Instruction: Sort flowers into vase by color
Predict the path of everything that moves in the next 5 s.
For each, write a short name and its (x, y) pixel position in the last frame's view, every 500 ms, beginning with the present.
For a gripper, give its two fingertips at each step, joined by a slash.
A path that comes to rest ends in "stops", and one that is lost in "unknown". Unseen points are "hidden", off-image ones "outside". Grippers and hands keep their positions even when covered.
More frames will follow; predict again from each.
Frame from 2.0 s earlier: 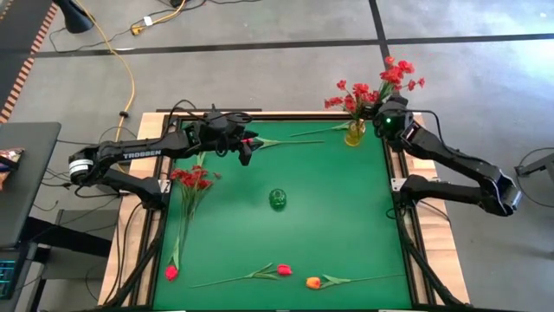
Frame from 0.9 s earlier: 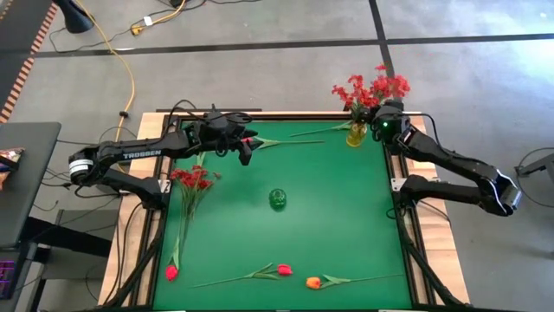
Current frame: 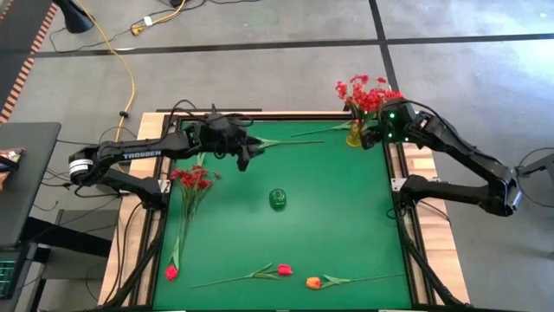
red flower bunch: (192, 192) (192, 192) (192, 192) (192, 192) (193, 192) (198, 194) (213, 192) (220, 159) (238, 142) (279, 151) (298, 151)
robot's left gripper: (261, 143)/(264, 151) (245, 183)/(250, 189) (203, 212)/(210, 215) (181, 220)/(192, 227) (182, 226)/(193, 233) (185, 228)/(188, 230) (195, 229)/(195, 230) (228, 203)/(228, 203) (255, 189)/(255, 189) (284, 195)/(284, 195) (289, 190)/(289, 190)
robot's right gripper: (360, 133)/(370, 129) (336, 156)/(341, 149) (322, 191)/(322, 180) (303, 207)/(304, 196) (298, 205)/(300, 195) (297, 200)/(299, 191) (297, 200)/(299, 190) (292, 194)/(293, 184) (285, 177)/(286, 166) (284, 186)/(283, 173) (282, 189)/(282, 175)

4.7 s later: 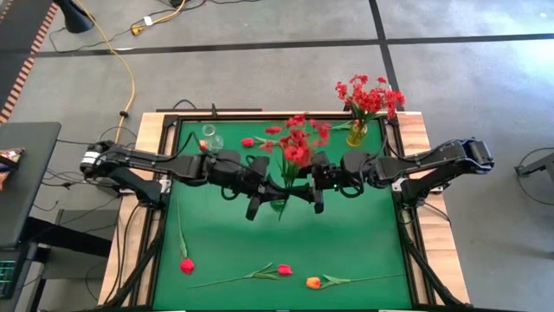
red flower bunch: (295, 154) (300, 149) (305, 144) (349, 119) (388, 95) (381, 94) (381, 90) (379, 92) (378, 96) (373, 99) (369, 102)
robot's left gripper: (288, 195)/(288, 195) (289, 188)/(289, 188) (289, 183)/(289, 185) (275, 171)/(276, 180) (273, 168)/(275, 177) stops
robot's right gripper: (282, 190)/(282, 176) (282, 188)/(282, 176) (285, 178)/(285, 177) (326, 155)/(326, 154) (364, 119)/(364, 118) (365, 112)/(365, 112) (366, 105)/(367, 105) (366, 110)/(366, 110) (368, 115)/(369, 115) (368, 121)/(369, 120) (365, 122)/(366, 122)

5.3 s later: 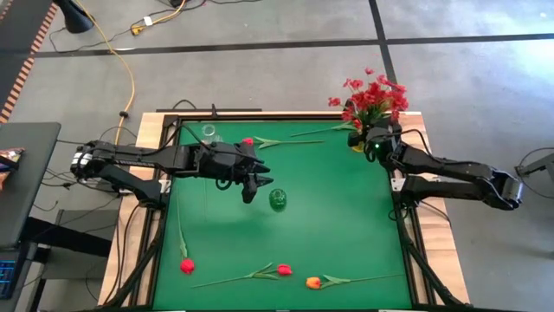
red flower bunch: (381, 109) (379, 111) (380, 113) (381, 117) (383, 120) (383, 120) (383, 120) (383, 121) (383, 127) stops
red flower bunch: (369, 103) (367, 108) (369, 110) (372, 112) stops
robot's left gripper: (270, 171)/(272, 180) (270, 173)/(272, 182) (270, 175)/(272, 184) (270, 176)/(272, 185) (270, 176)/(272, 185) (270, 178)/(272, 186) (270, 178)/(272, 186) (270, 185)/(271, 194) (245, 218)/(246, 228) (233, 259)/(231, 270) (243, 271)/(242, 282)
robot's right gripper: (364, 122)/(367, 122) (357, 125)/(365, 123) (356, 130)/(367, 126) (358, 135)/(368, 130) (359, 141)/(368, 134) (356, 145)/(365, 138) (355, 158)/(361, 150) (348, 178)/(352, 171) (337, 219)/(337, 210) (333, 240)/(332, 230) (336, 241)/(335, 231)

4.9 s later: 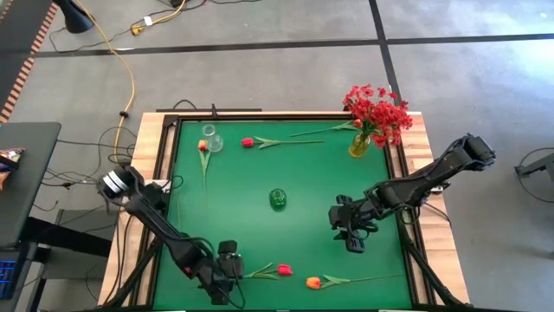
red tulip: (255, 276) (255, 276) (255, 276) (260, 236) (265, 196) (258, 154) (234, 109) (219, 81) (218, 76) (216, 84) (217, 90)
robot's left gripper: (241, 272)/(240, 283) (238, 273)/(238, 284) (235, 278)/(235, 280) (247, 272)/(247, 272) (259, 227)/(259, 227) (241, 163)/(241, 163) (224, 115)/(224, 115) (213, 97)/(213, 97) (215, 94)/(215, 94) (217, 99)/(217, 99) (213, 102)/(213, 102)
robot's right gripper: (334, 240)/(333, 230) (338, 241)/(337, 232) (340, 240)/(338, 230) (341, 239)/(340, 230) (337, 238)/(336, 229) (317, 229)/(317, 220) (308, 221)/(309, 214) stops

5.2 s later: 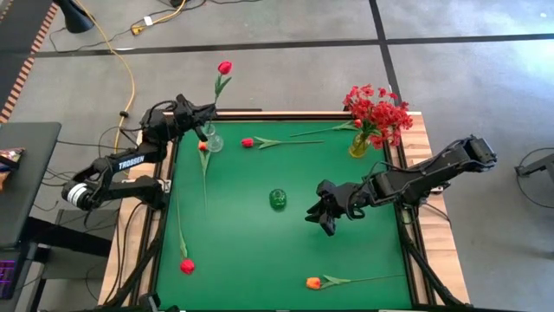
red tulip: (218, 92) (218, 96) (218, 102) (217, 110) stops
robot's left gripper: (215, 106)/(215, 106) (215, 109)/(215, 109) (216, 111)/(218, 114) (215, 112)/(218, 118) (209, 122)/(213, 128) (222, 154)/(224, 160) (220, 208)/(218, 216) (196, 240)/(191, 248) (195, 246)/(188, 253) (187, 241)/(180, 247) (184, 242)/(177, 247)
robot's right gripper: (306, 220)/(308, 214) (306, 221)/(308, 214) (306, 221)/(308, 214) (306, 221)/(308, 214) (305, 219)/(307, 212) (295, 203)/(295, 195) (294, 202)/(295, 194) (296, 206)/(296, 197) (297, 210)/(296, 201) (298, 214)/(297, 204) (298, 214)/(297, 205)

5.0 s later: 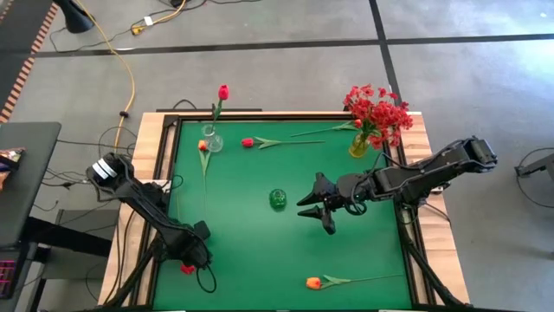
red tulip: (183, 242) (189, 206) (195, 170) (202, 133) (188, 107) (194, 100) (198, 102) (199, 108) (200, 108) (203, 104) (203, 104)
robot's left gripper: (184, 242)/(177, 247) (186, 245)/(185, 245) (210, 240)/(210, 240) (207, 135)/(207, 135) (192, 106)/(192, 106) (197, 101)/(197, 101) (201, 102)/(201, 102) (202, 111)/(202, 111) (199, 109)/(204, 111) (199, 112)/(207, 116) (209, 134)/(214, 140)
robot's right gripper: (298, 214)/(297, 205) (298, 214)/(297, 205) (298, 214)/(297, 205) (296, 212)/(296, 203) (295, 209)/(295, 200) (294, 208)/(294, 199) (294, 206)/(294, 198) (294, 206)/(295, 197) (294, 206)/(295, 197) (295, 206)/(295, 198) (293, 202)/(293, 193)

